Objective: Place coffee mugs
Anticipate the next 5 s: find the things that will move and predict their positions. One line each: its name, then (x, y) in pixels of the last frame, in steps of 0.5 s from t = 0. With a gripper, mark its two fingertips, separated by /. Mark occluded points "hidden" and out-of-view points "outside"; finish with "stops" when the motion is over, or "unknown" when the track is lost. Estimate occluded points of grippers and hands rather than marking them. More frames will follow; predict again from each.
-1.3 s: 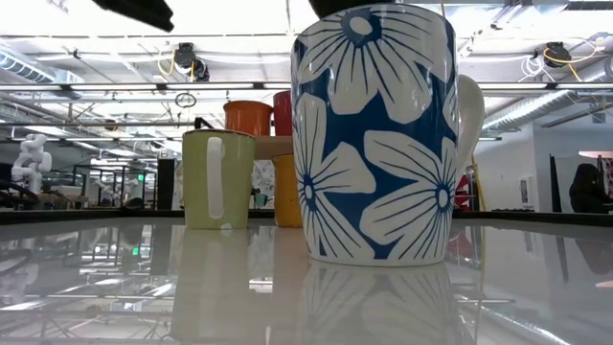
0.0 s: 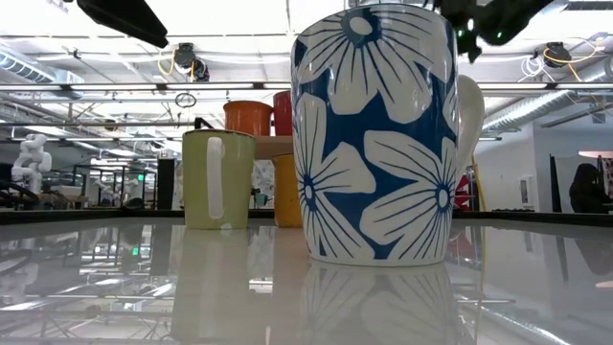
robot's left gripper: (169, 45)/(167, 36) (164, 63)/(162, 59) (166, 76)/(167, 75) stops
robot's right gripper: (369, 61)/(370, 62) (373, 76)/(373, 77) (369, 95)/(369, 96) (369, 104)/(370, 104) (370, 108)/(370, 109) (372, 114)/(373, 114) (377, 115)/(378, 116) (382, 123)/(385, 124) (382, 123)/(385, 124) (384, 121)/(385, 122) (392, 116)/(394, 117)

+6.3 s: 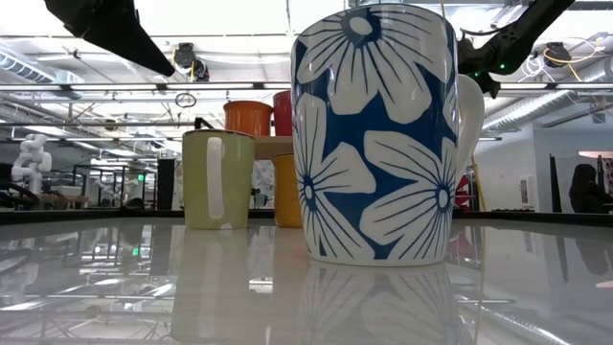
robot's left gripper: (174, 73)/(175, 73) (177, 73)/(178, 74) (197, 73)/(202, 75) stops
robot's right gripper: (395, 121)/(395, 122) (402, 110)/(403, 110) (385, 59)/(386, 59) (355, 76)/(354, 74) (370, 93)/(364, 90) (382, 104)/(376, 102) (390, 117)/(388, 117) (392, 108)/(392, 108) (396, 112)/(396, 112) (393, 111)/(393, 111) (398, 123)/(396, 123)

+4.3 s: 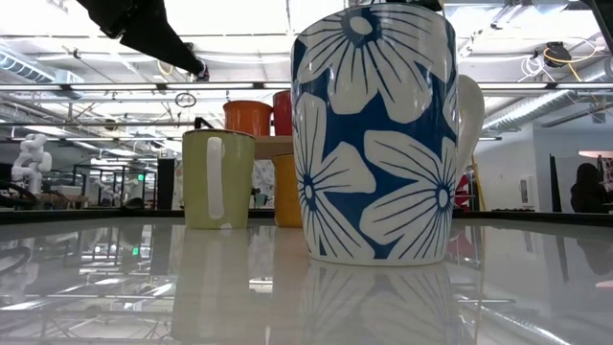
robot's right gripper: (395, 112)/(394, 112) (396, 116)/(395, 116) (391, 126)/(386, 126) (390, 127)/(383, 126) (392, 112)/(384, 111) (391, 95)/(382, 94) (358, 85)/(359, 83) (332, 97)/(333, 93) (332, 104)/(332, 100) (333, 109)/(333, 108) (335, 111)/(335, 111)

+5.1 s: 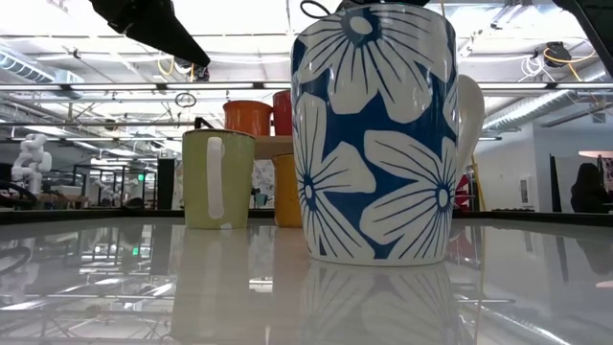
robot's left gripper: (208, 64)/(210, 64) (209, 63)/(210, 64) (209, 63)/(210, 64) (211, 61)/(213, 61) (211, 61)/(213, 61) (211, 61)/(213, 61) (211, 61)/(212, 61) (210, 62)/(211, 62) (208, 60)/(209, 57) (210, 57)/(212, 53) (211, 56)/(213, 52)
robot's right gripper: (336, 111)/(336, 111) (334, 110)/(334, 110) (338, 96)/(338, 96) (339, 95)/(339, 95) (341, 95)/(341, 95) (342, 96)/(341, 96) (338, 93)/(337, 93) (331, 74)/(330, 73) (318, 89)/(318, 89) (327, 121)/(327, 121) (332, 123)/(332, 123)

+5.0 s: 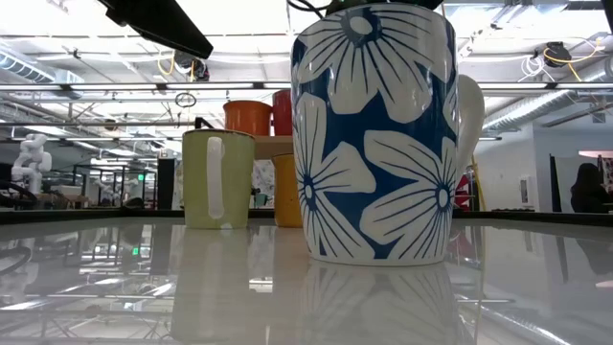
robot's left gripper: (211, 56)/(213, 52) (211, 56)/(213, 52) (212, 55)/(213, 50) (212, 55)/(213, 49) (213, 54)/(214, 47) (213, 54)/(214, 47) (213, 54)/(214, 47) (213, 54)/(214, 47) (213, 55)/(213, 49) (201, 58)/(187, 51) (206, 78)/(185, 72)
robot's right gripper: (332, 123)/(332, 123) (330, 121)/(330, 121) (330, 94)/(330, 94) (371, 96)/(371, 96) (385, 133)/(385, 133) (383, 133)/(383, 133) (380, 131)/(380, 131) (378, 129)/(378, 129) (368, 116)/(368, 116) (371, 50)/(371, 50) (401, 38)/(401, 38)

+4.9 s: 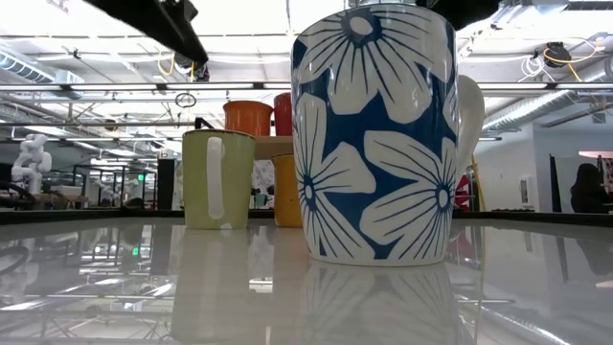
light green mug with white handle: (218, 179) (218, 179) (218, 179) (217, 179) (205, 180) (213, 154) (232, 93) (237, 51) (233, 29) (229, 11) (229, 0)
robot's left gripper: (207, 65)/(184, 53) (201, 105)/(184, 107) (198, 129)/(178, 136) (201, 144)/(183, 152) (193, 152)/(188, 154) (203, 125)/(201, 125) (230, 64)/(230, 64) (238, 23)/(238, 22) outside outside outside
robot's right gripper: (398, 48)/(398, 48) (410, 14)/(410, 14) (411, 17)/(411, 17) (411, 17)/(411, 17) (411, 17)/(411, 17) (409, 17)/(409, 17) (404, 24)/(404, 24) stops

